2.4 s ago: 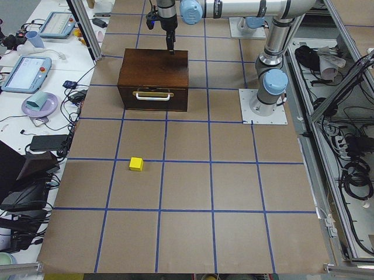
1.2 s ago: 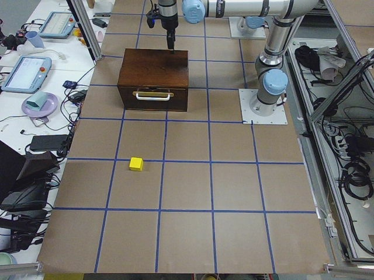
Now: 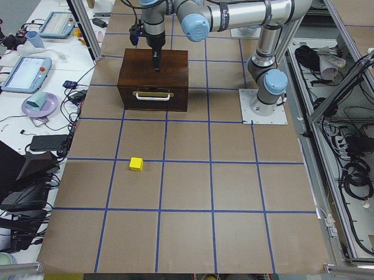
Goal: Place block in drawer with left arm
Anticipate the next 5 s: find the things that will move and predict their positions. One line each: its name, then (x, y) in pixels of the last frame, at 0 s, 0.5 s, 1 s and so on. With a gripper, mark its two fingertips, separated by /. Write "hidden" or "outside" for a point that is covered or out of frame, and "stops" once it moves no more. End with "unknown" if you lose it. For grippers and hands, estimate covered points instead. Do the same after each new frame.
wooden drawer with white handle: (153, 87) (153, 87) (153, 87) (153, 87) (153, 87) (153, 87) (153, 87) (153, 88) (153, 90) (153, 92) (153, 95)
robot's left gripper: (158, 73)/(159, 59) (155, 100)/(158, 84) (150, 113)/(153, 96) (149, 114)/(152, 97) (148, 111)/(150, 95) (147, 112)/(150, 95) (148, 113)/(150, 97) (149, 116)/(151, 100) (147, 119)/(150, 103) (145, 121)/(148, 105) (143, 124)/(148, 108)

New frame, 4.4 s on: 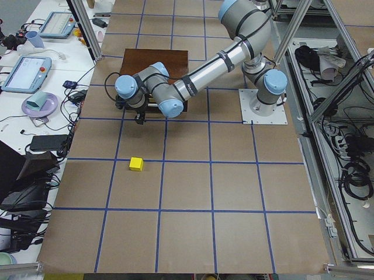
wooden drawer with white handle: (153, 92) (153, 95) (152, 97) (152, 100) (152, 102) (152, 104) stops
robot's left gripper: (145, 121)/(149, 105) (144, 123)/(148, 108) (141, 126)/(147, 110) (141, 130)/(147, 114) (140, 132)/(147, 117) (138, 135)/(145, 120) (137, 137)/(144, 122) (139, 135)/(146, 120) (140, 133)/(147, 117) (133, 145)/(140, 129) (131, 160)/(137, 143)

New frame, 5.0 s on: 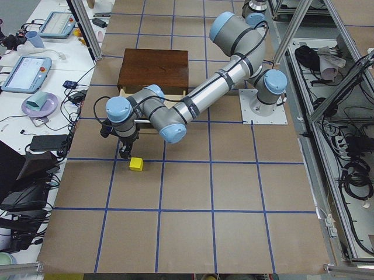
yellow block: (136, 164) (136, 164) (137, 165) (136, 156) (134, 137) (132, 118) (134, 107) (138, 104) (143, 102) (144, 102) (145, 103)
robot's left gripper: (131, 160)/(137, 143) (133, 170)/(139, 154) (134, 173)/(139, 156) (135, 171)/(137, 161) (131, 162)/(133, 153) (129, 129)/(133, 119) (132, 99)/(134, 90) (138, 101)/(139, 92) (143, 106)/(144, 97) (146, 108)/(147, 97) (145, 103)/(147, 88)

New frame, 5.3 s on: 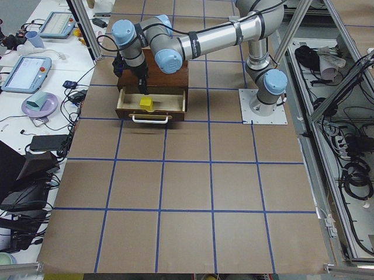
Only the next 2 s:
robot's left gripper: (148, 92)/(148, 77) (153, 66)/(153, 52) (164, 53)/(165, 40) (171, 53)/(171, 41) (173, 54)/(173, 42)

